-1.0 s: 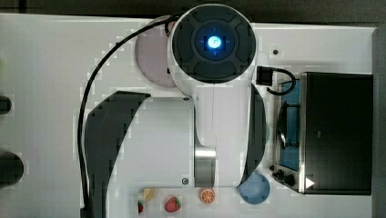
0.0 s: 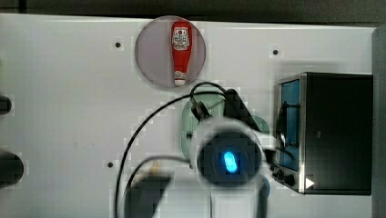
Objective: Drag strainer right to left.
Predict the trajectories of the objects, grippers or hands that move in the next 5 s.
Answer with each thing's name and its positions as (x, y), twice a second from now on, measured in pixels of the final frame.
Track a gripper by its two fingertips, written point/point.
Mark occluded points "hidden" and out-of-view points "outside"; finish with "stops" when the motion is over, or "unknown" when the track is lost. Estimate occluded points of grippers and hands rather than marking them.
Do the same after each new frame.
green oval strainer: (207, 129) (207, 129) (206, 129) (199, 128) (193, 128) (171, 131) (138, 135) (118, 133) (98, 133) (82, 132) (77, 129)
gripper: (221, 147)/(202, 115) (207, 162)/(201, 137) (194, 141)/(190, 117) (186, 141)/(181, 117) (176, 139)/(172, 115) (155, 142)/(154, 117) (132, 143)/(132, 119) (110, 139)/(110, 114) (94, 142)/(95, 118) (72, 141)/(75, 116) (64, 138)/(66, 114)

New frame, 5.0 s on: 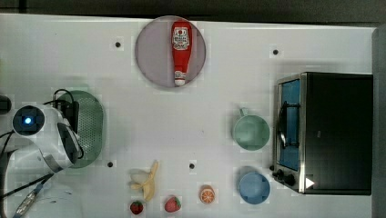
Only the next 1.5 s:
gripper: (64, 137)/(66, 113) (73, 147)/(70, 123) (103, 117)/(88, 86) (289, 136)/(271, 90)

